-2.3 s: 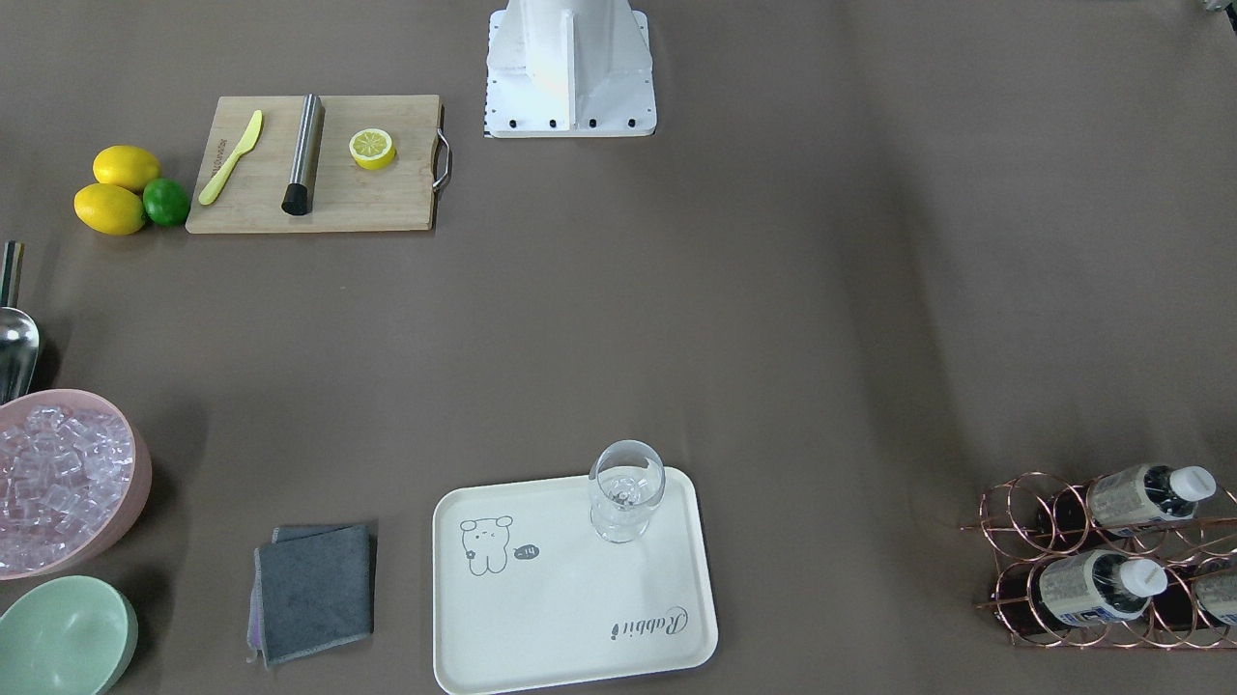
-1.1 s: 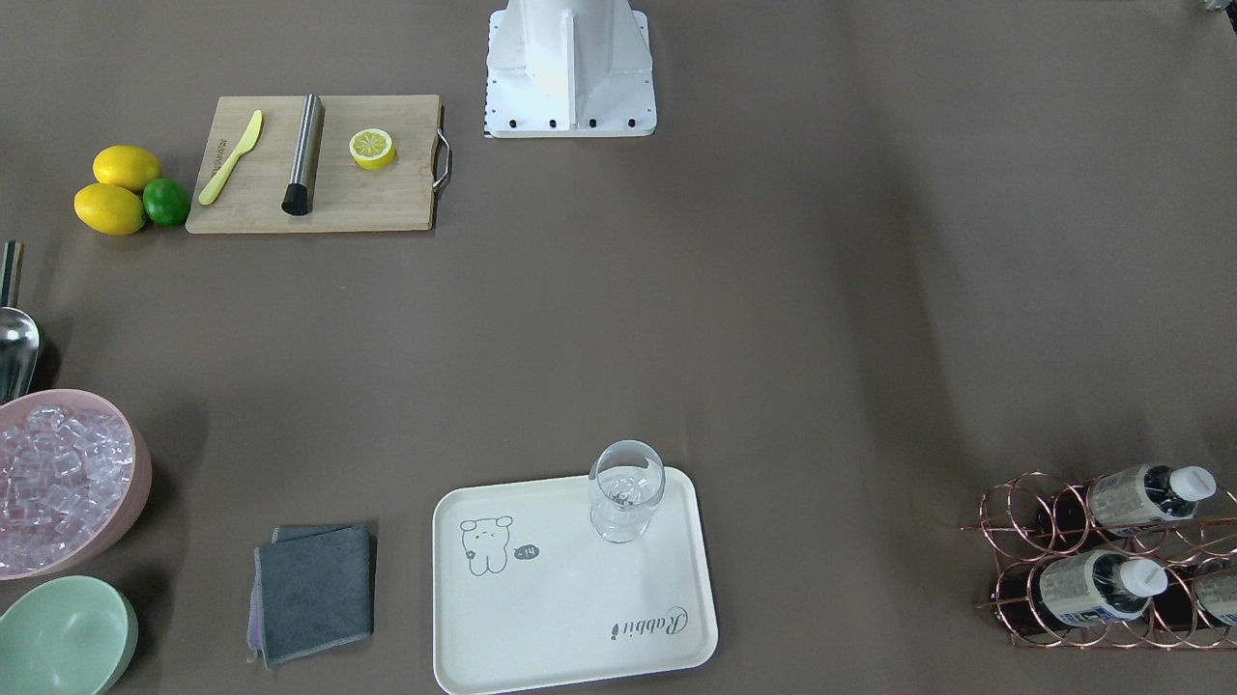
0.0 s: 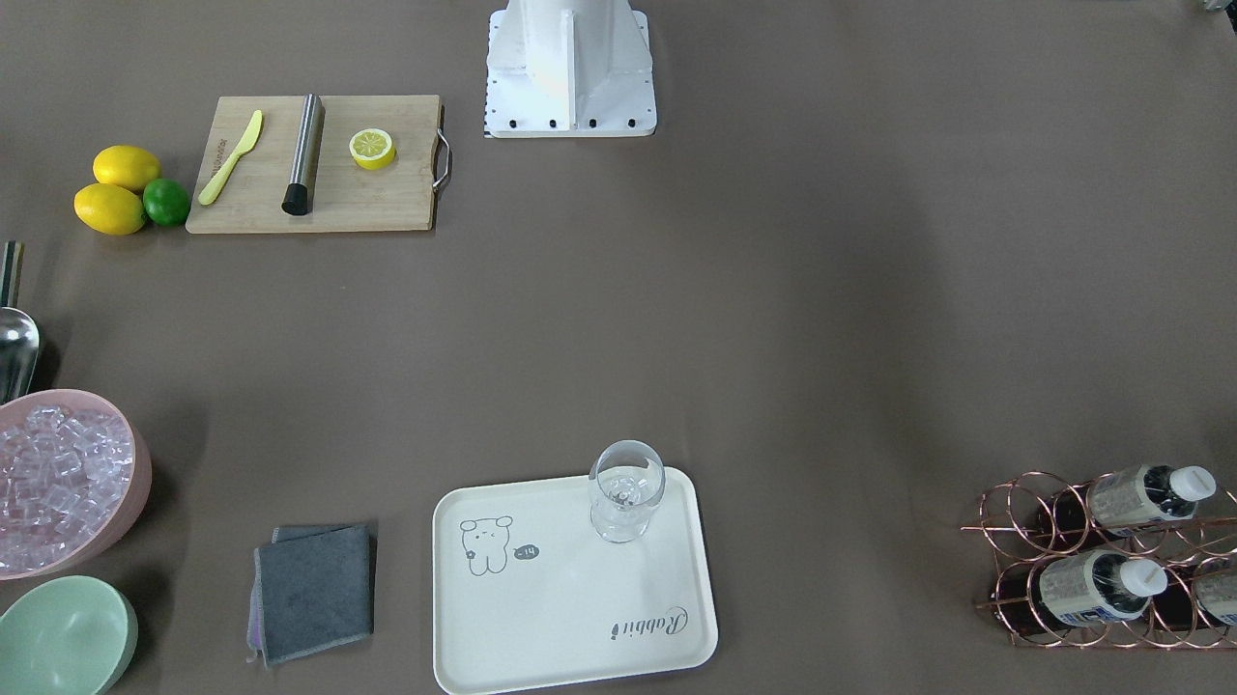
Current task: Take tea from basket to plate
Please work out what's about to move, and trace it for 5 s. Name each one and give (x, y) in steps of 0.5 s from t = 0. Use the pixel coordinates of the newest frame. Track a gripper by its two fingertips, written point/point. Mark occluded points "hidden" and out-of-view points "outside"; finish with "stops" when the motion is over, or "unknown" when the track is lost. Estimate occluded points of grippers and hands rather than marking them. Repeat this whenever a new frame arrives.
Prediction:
copper wire basket: (1121, 562) (1121, 562) (1121, 562) (1121, 562) (1121, 562) (1121, 562) (1121, 562) (1121, 562) (1125, 554) (1130, 543) (1118, 470)
white-capped tea bottle: (1077, 589) (1077, 589) (1077, 589) (1077, 589) (1077, 589) (1077, 589) (1077, 589) (1077, 589) (1080, 582) (1084, 572) (1067, 495)
white-capped tea bottle: (1121, 502) (1121, 502) (1121, 502) (1121, 502) (1121, 502) (1121, 502) (1121, 502) (1121, 502) (1128, 495) (1138, 487) (1133, 409)
white-capped tea bottle: (1224, 595) (1224, 595) (1224, 595) (1224, 595) (1224, 595) (1224, 595) (1224, 595) (1224, 595) (1227, 591) (1231, 587) (1222, 520)

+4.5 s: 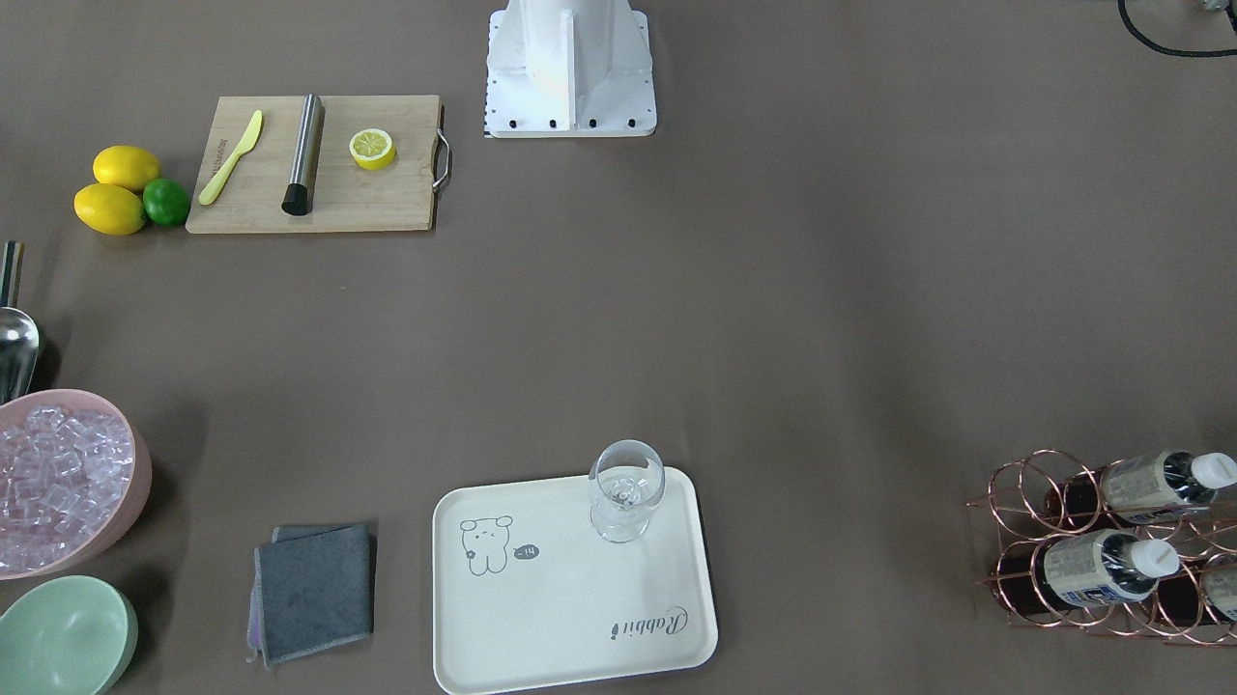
copper wire basket: (1131, 543) (1116, 463) (1095, 388) (1025, 346) (935, 311) (826, 283) (717, 255) (634, 218) (590, 216) (555, 216) (555, 225)
white-capped tea bottle: (1084, 571) (1066, 488) (1039, 410) (962, 367) (867, 333) (756, 307) (644, 280) (564, 249) (521, 245) (484, 243) (480, 250)
white-capped tea bottle: (1138, 486) (1132, 402) (1116, 322) (1033, 272) (936, 239) (826, 220) (716, 202) (634, 168) (591, 168) (556, 170) (555, 182)
white-capped tea bottle: (1231, 587) (1221, 514) (1203, 442) (1133, 385) (1037, 340) (918, 308) (798, 275) (713, 241) (669, 238) (633, 237) (629, 246)
robot's left gripper: outside outside outside (1195, 182)/(1206, 205) (990, 139)/(995, 160) (832, 118)/(834, 138) (714, 118)/(715, 137) (645, 103)/(646, 122) (591, 95)/(591, 114) (561, 91)/(560, 109) (538, 93)/(536, 110)

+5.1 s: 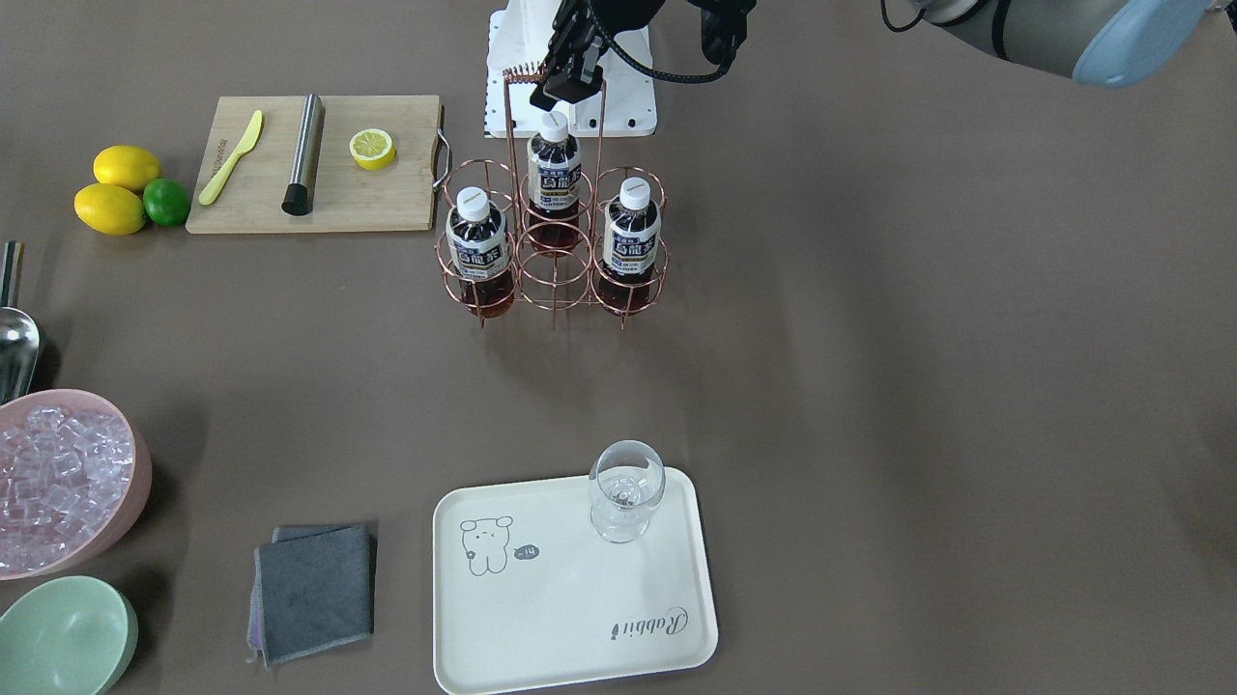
robot's left gripper: (539, 95)/(536, 112) (543, 106)/(541, 123) (546, 116)/(544, 133) stops
robot's right gripper: outside outside outside outside outside outside (169, 312)/(90, 308) (341, 284)/(263, 265) (464, 260)/(389, 232) (505, 245)/(429, 216) (512, 234)/(442, 209)

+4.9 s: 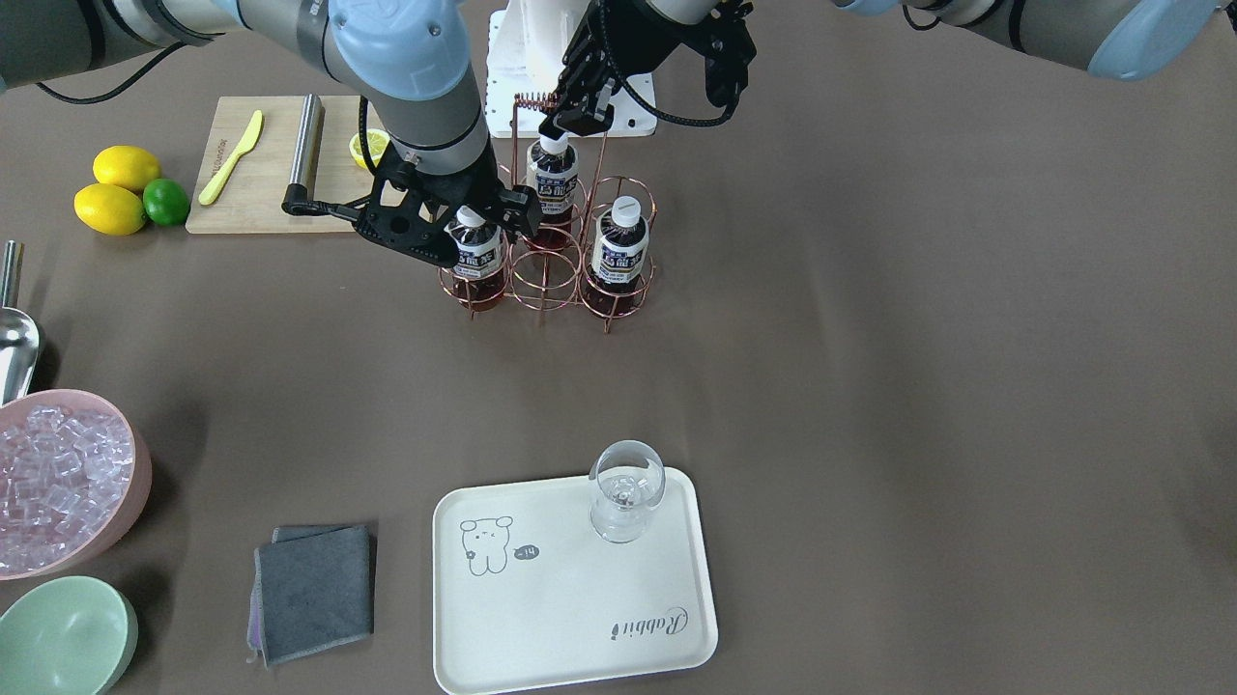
white-capped tea bottle: (474, 253) (474, 253) (474, 253) (474, 255) (467, 236) (459, 213) (454, 191) (445, 197) (435, 271) (459, 380) (478, 480)
robot's left gripper: (550, 118)/(548, 135) (550, 119)/(549, 135) (550, 118)/(549, 135) (551, 118)/(549, 135) (552, 119)/(550, 136) (552, 119)/(551, 135) (552, 119)/(551, 136) (552, 118)/(550, 135) (553, 118)/(551, 135) (562, 114)/(561, 131) (579, 102)/(579, 119)
robot's right gripper: (512, 234)/(442, 209) (504, 229)/(448, 209) (491, 219)/(453, 205) (491, 222)/(444, 205) (482, 217)/(455, 208) (463, 178)/(435, 169) (461, 130)/(431, 121) (444, 125)/(411, 117) (431, 226)/(397, 219) (470, 390)/(437, 385) (475, 461)/(441, 457)

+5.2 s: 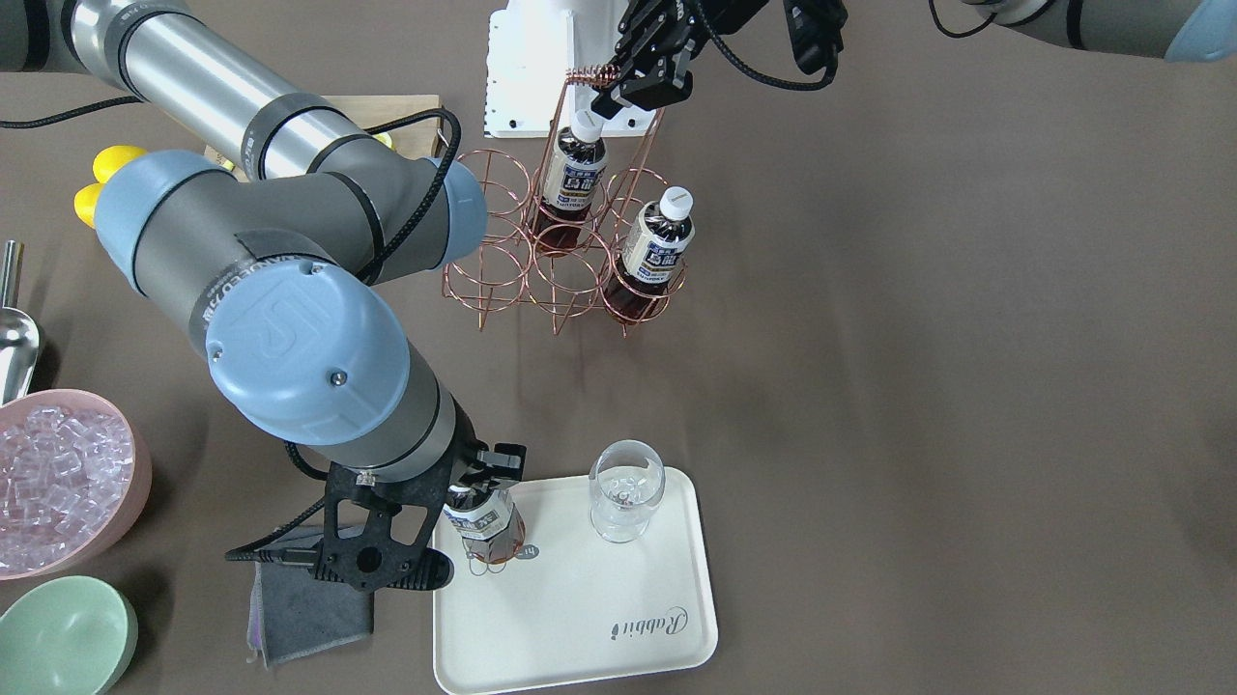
copper wire basket: (568, 226) (637, 251) (684, 212) (755, 206) (835, 244) (919, 296) (984, 342) (1023, 383) (1075, 434) (1126, 484) (1142, 519)
white-capped tea bottle: (485, 519) (483, 545) (495, 550) stops
white-capped tea bottle: (570, 181) (633, 200) (682, 164) (754, 158) (833, 196) (921, 248) (990, 296) (1032, 339) (1081, 384) (1129, 430) (1145, 462)
white-capped tea bottle: (649, 255) (724, 271) (771, 239) (840, 230) (921, 267) (1007, 327) (1073, 384) (1111, 435) (1160, 479) (1208, 523) (1226, 555)
robot's left gripper: (599, 96)/(599, 114) (681, 92)/(683, 111) (759, 60)/(761, 80) (842, 50)/(845, 69) (936, 100)/(943, 118) (1048, 171)/(1056, 190) (1145, 227)/(1153, 245) (1216, 309)/(1224, 329) outside outside outside
robot's right gripper: (480, 479)/(447, 476) (476, 513)/(443, 511) (488, 515)/(454, 513) (495, 516)/(461, 514) (498, 517)/(453, 514) (529, 509)/(444, 504) (474, 443)/(375, 439) (287, 362)/(191, 363) (154, 305)/(60, 306) (42, 289)/outside outside

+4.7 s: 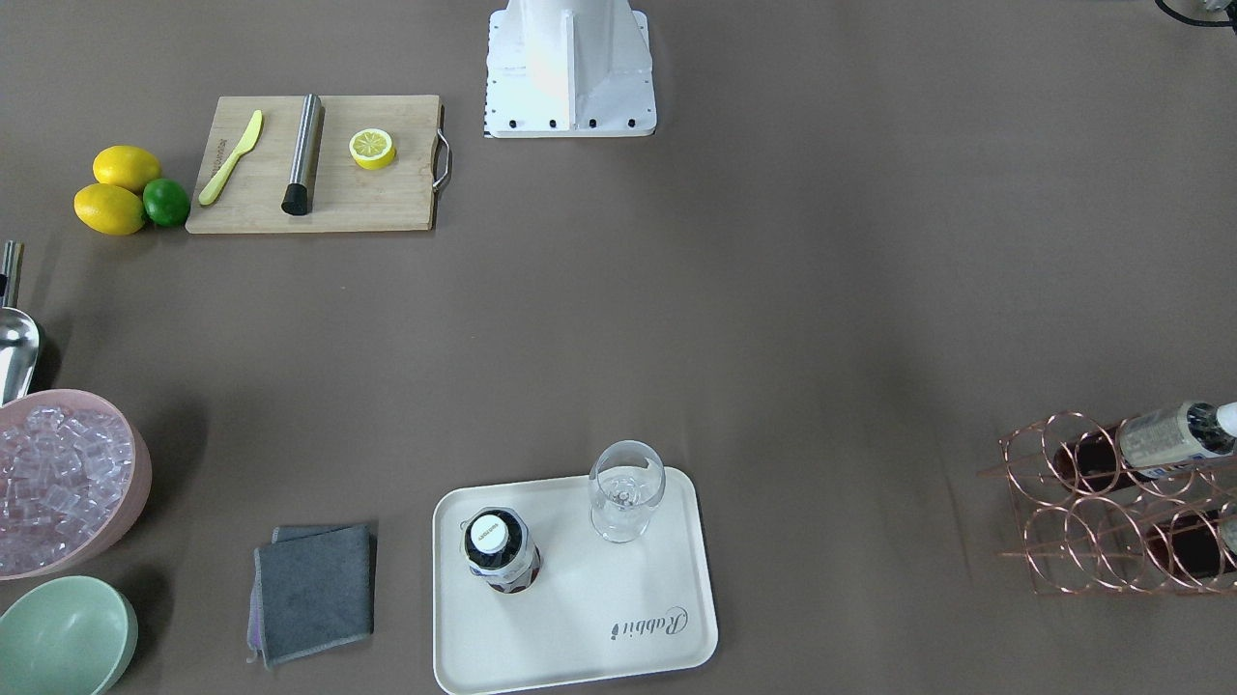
copper wire basket: (1144, 502) (1141, 528) (1138, 555) (1133, 564) (1122, 566) stops
white-capped tea bottle: (1146, 446) (1145, 470) (1143, 494) (1139, 503) (1130, 504) stops
white-capped tea bottle: (1225, 539) (1226, 564) (1227, 588) (1226, 599) stops
robot's right gripper: (1, 287)/outside outside outside outside outside stops

